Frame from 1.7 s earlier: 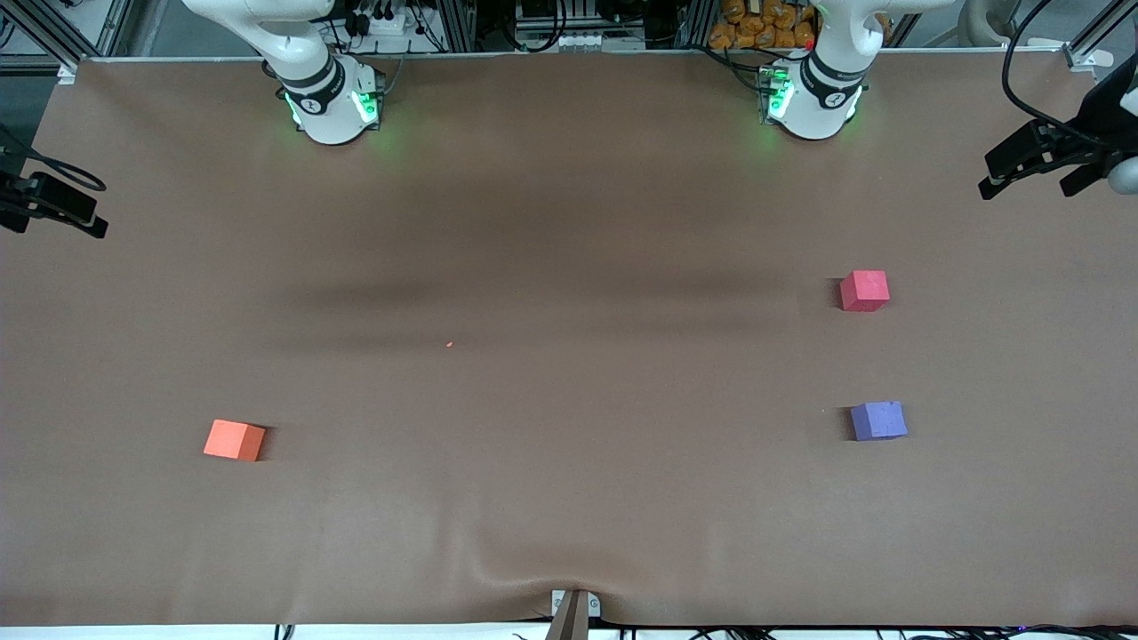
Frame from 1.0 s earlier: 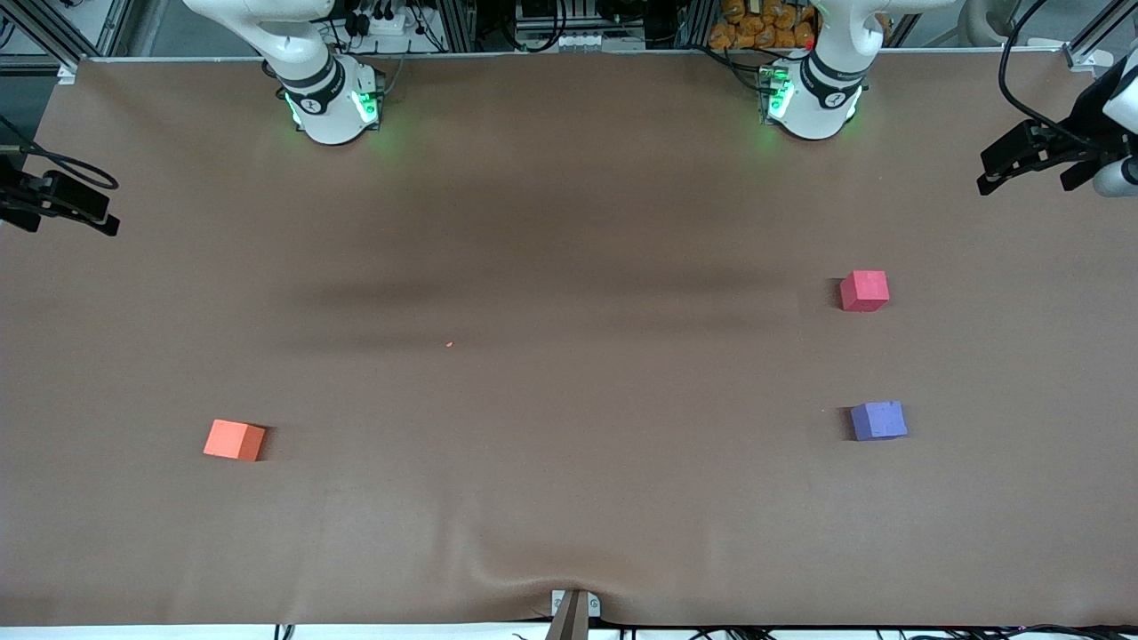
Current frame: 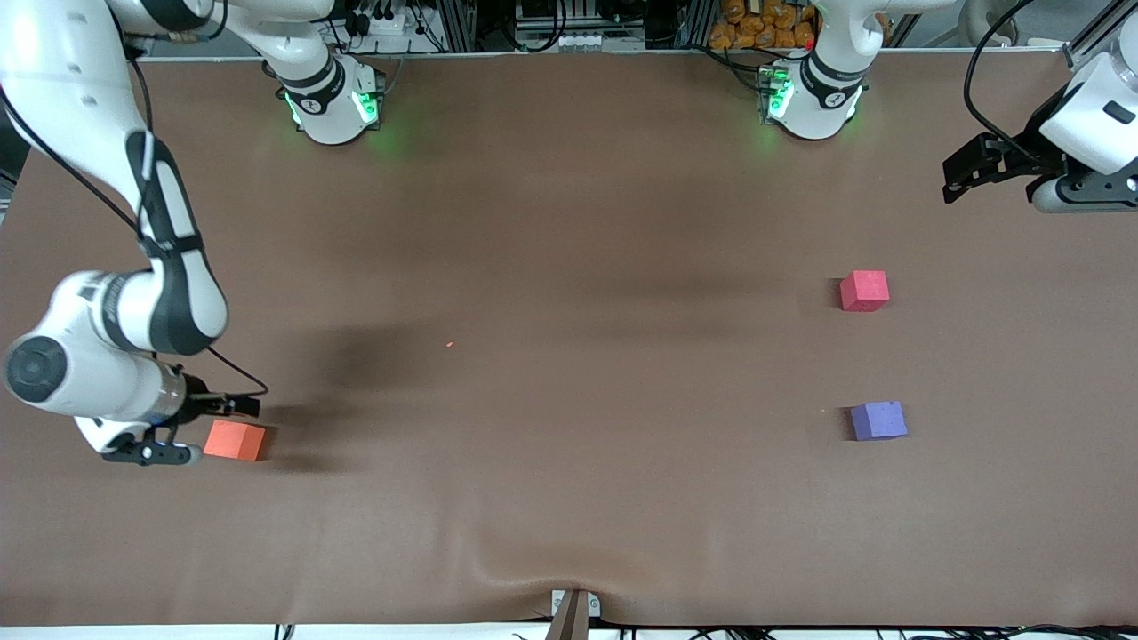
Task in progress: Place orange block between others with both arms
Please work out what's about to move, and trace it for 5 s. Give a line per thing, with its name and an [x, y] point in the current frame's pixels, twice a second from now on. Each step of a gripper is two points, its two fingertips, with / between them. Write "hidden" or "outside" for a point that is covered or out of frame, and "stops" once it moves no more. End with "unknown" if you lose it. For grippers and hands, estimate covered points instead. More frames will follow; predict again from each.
orange block: [235, 441] [237, 440] [239, 440] [277, 429] [417, 392] [485, 371] [543, 352] stops
robot's left gripper: [948, 198]/[1025, 196] [948, 198]/[1024, 196] [949, 198]/[1025, 196] [948, 200]/[1025, 198] [950, 201]/[1027, 199] [950, 201]/[1027, 199] [945, 204]/[1021, 202] [842, 237]/[913, 233] [621, 273]/[681, 275] [525, 314]/[576, 320] [518, 326]/[566, 333]
robot's right gripper: [201, 407]/[251, 409] [210, 428]/[258, 431] [206, 439]/[253, 440] [243, 434]/[273, 433] [396, 391]/[427, 389] [530, 336]/[559, 337] [525, 348]/[566, 349] [420, 344]/[474, 355] [250, 345]/[304, 356] [169, 312]/[227, 314] [144, 298]/[215, 283]

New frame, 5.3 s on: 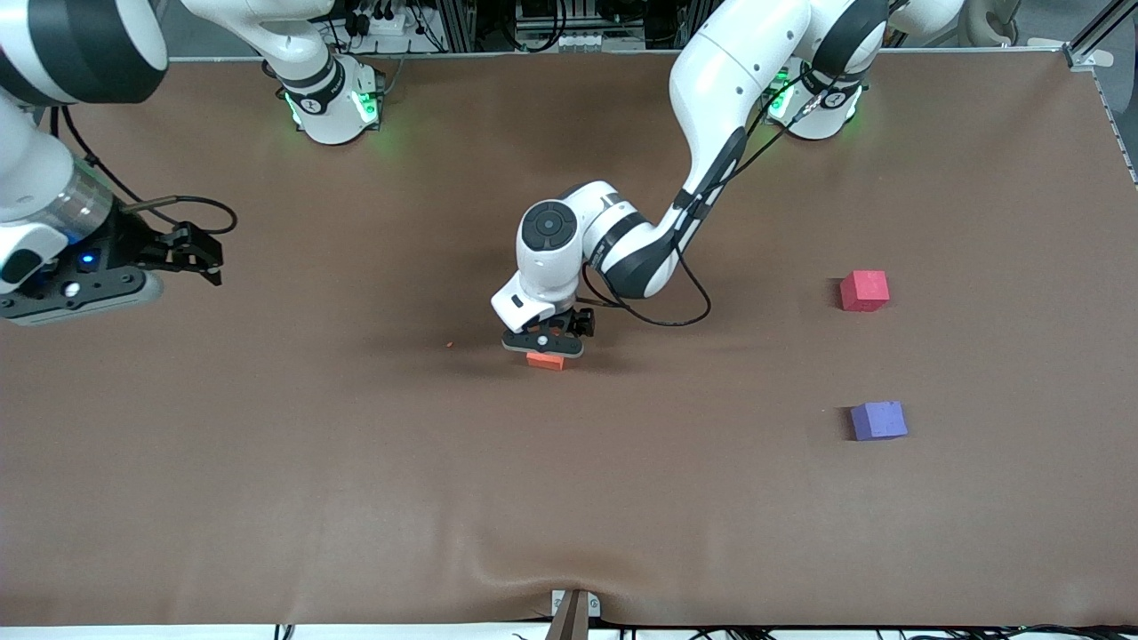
orange block: [548, 350] [548, 350] [585, 385] [690, 397] [816, 363] [871, 344] [878, 350] [878, 356] [870, 358] stops
robot's left gripper: [525, 333]/[572, 338] [524, 340]/[569, 345] [545, 364]/[575, 367] [672, 400]/[706, 395] [823, 353]/[856, 346] [863, 342]/[894, 337] [879, 345]/[908, 342] [870, 355]/[898, 354] [858, 358]/[886, 358] [853, 359]/[883, 359] [854, 361]/[904, 361]
robot's right gripper: [136, 296]/[212, 279] [109, 276]/[180, 268] [70, 239]/[143, 235] [66, 232]/[140, 229] [76, 233]/[149, 229] stops

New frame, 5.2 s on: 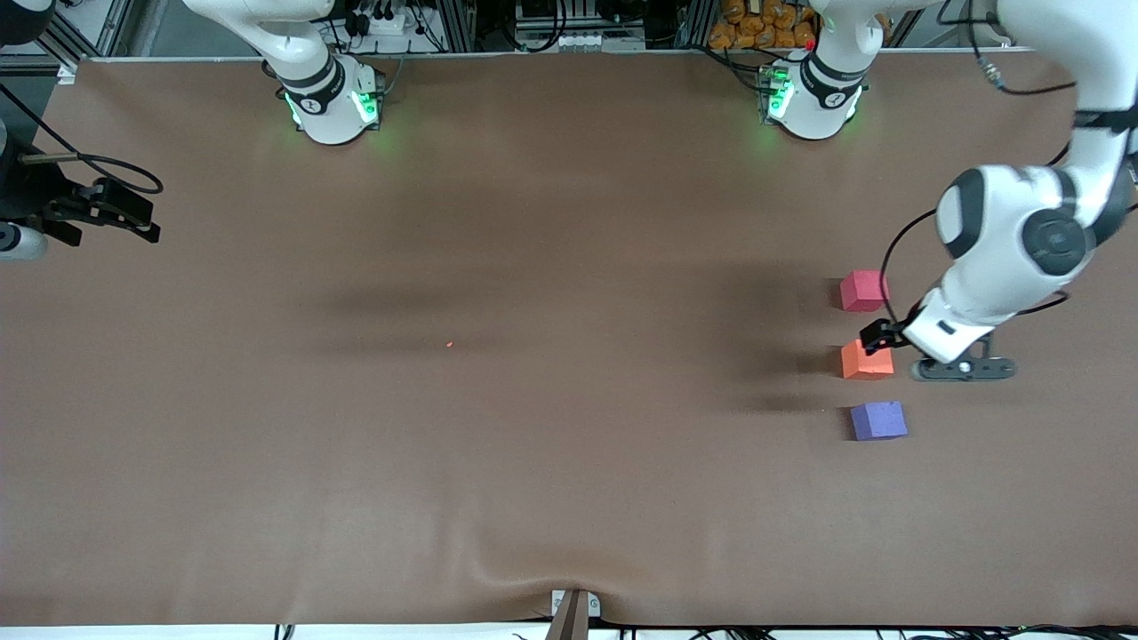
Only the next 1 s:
robot's left gripper: [870, 352]/[924, 351] [913, 326]/[975, 322] [981, 268]/[1057, 261]

